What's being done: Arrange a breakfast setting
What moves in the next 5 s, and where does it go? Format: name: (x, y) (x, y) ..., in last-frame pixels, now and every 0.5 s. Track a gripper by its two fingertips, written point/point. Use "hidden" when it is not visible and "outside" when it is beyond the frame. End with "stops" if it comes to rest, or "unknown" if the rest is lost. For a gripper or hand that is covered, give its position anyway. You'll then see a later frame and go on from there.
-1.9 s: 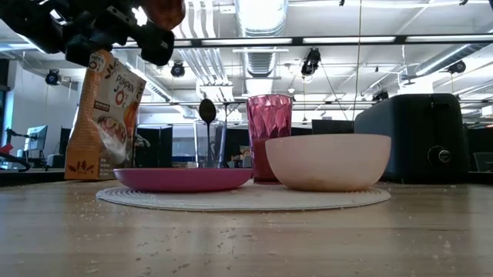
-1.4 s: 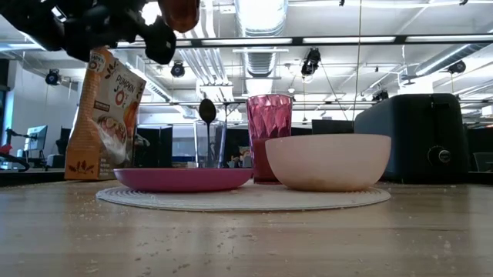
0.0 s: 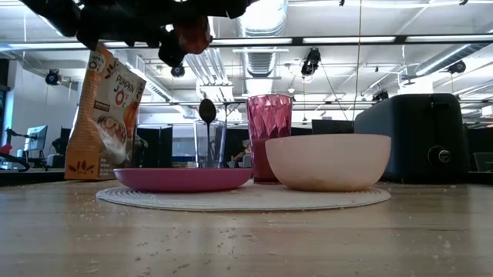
red apple: (193, 35) (190, 31) (187, 27) (184, 31) (190, 57) (202, 93) (212, 129) (214, 147) (214, 152) stops
robot's left gripper: (213, 38)/(201, 15) (211, 40)/(201, 23) (206, 34)/(196, 17) (202, 45)/(195, 31) (202, 65)/(200, 56) (213, 105)/(220, 103) (216, 135)/(228, 134) (218, 154)/(231, 154) (217, 161)/(229, 161) stops
robot's right gripper: outside outside outside outside outside outside outside outside outside outside/(263, 1) (313, 22)/(323, 27)

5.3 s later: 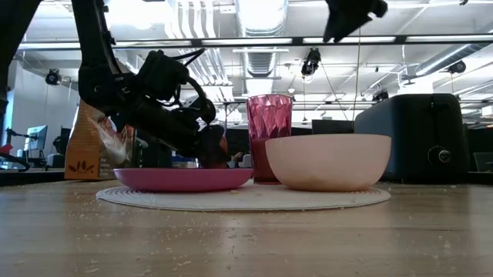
robot's left gripper: (215, 159)/(228, 160) (211, 157)/(225, 159) (211, 157)/(224, 159) (211, 157)/(224, 159) (211, 159)/(225, 161) (210, 163)/(223, 166) (211, 165)/(224, 167) (212, 169)/(225, 171) (216, 161)/(230, 163) (221, 125)/(234, 122) (197, 86)/(203, 87)
robot's right gripper: (332, 34)/(341, 37) (360, 53)/(368, 59) (375, 84)/(382, 91) (375, 92)/(381, 98) (376, 85)/(378, 83) (376, 79)/(377, 73) stops

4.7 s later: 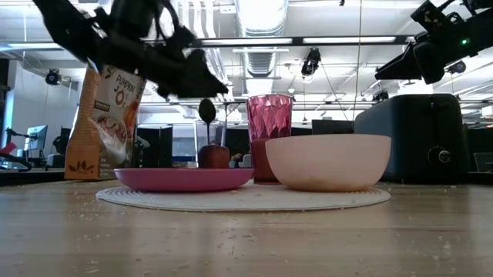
spoon with teal handle: (209, 137) (209, 137) (209, 137) (209, 137) (209, 137) (209, 137) (207, 136) (205, 109) (204, 82) (202, 55) (207, 13)
robot's left gripper: (218, 99)/(230, 95) (188, 87)/(192, 90) (186, 86)/(189, 97) (198, 94)/(203, 103) (205, 101)/(211, 111) (208, 108)/(212, 114) (210, 109)/(210, 110) (213, 101)/(213, 101) (204, 71)/(204, 71) (191, 30)/(191, 30) outside

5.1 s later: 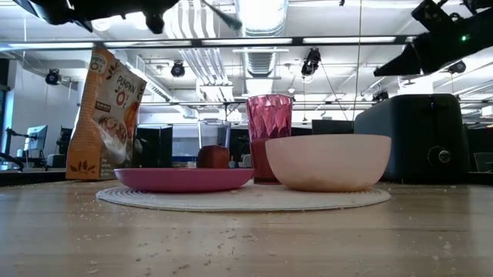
spoon with teal handle: (208, 5) (237, 3) (280, 2) (325, 4) (334, 9) (329, 6) (327, 3) (326, 3) (331, 9) (345, 26) (358, 44)
robot's left gripper: outside outside outside outside (317, 1)/(317, 0) outside outside outside outside (313, 0)/outside (295, 13)/outside
robot's right gripper: (374, 75)/(378, 74) (370, 59)/(374, 72) (365, 26)/(364, 48) outside/(352, 22) outside/(353, 21) outside outside outside outside outside (354, 13)/(354, 13)

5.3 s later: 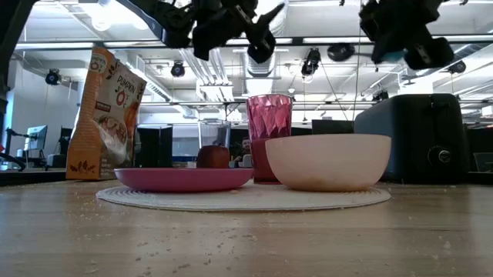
spoon with teal handle: (367, 54) (398, 79) (410, 105) (414, 136) (418, 158) (420, 168) (420, 174) (413, 173) (409, 174) (412, 180) (414, 182)
robot's left gripper: (284, 5)/outside outside outside outside outside outside stops
robot's right gripper: (370, 37)/(370, 37) (399, 60)/(399, 60) (405, 83)/(405, 83) (408, 113)/(408, 113) (404, 131)/(404, 131) (405, 140)/(405, 140) (406, 152)/(406, 152) (405, 156)/(405, 156) (391, 151)/(392, 151) (392, 154)/(394, 156) (395, 153)/(397, 156)

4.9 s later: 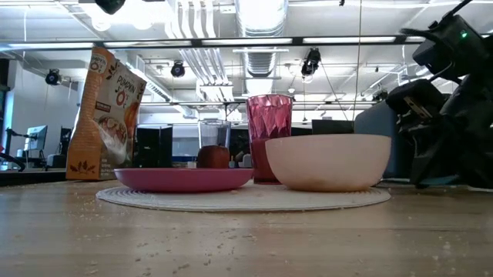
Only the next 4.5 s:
orange cereal bag: (106, 119) (106, 119) (106, 119) (106, 119) (106, 119) (106, 119) (106, 119) (106, 119) (106, 119) (116, 121)
robot's left gripper: outside outside outside outside outside (122, 12)/outside (115, 16)/(110, 1) (112, 17)/(108, 2) (127, 35)/(124, 21) (146, 62)/(144, 52)
robot's right gripper: (392, 149)/(394, 152) (396, 153)/(398, 156) (393, 147)/(403, 159) (402, 98)/(409, 111) (405, 57)/(401, 71) (401, 55)/(394, 66) (394, 63)/(388, 71) (398, 43)/(392, 50) (389, 51)/(385, 58) (388, 52)/(384, 59)

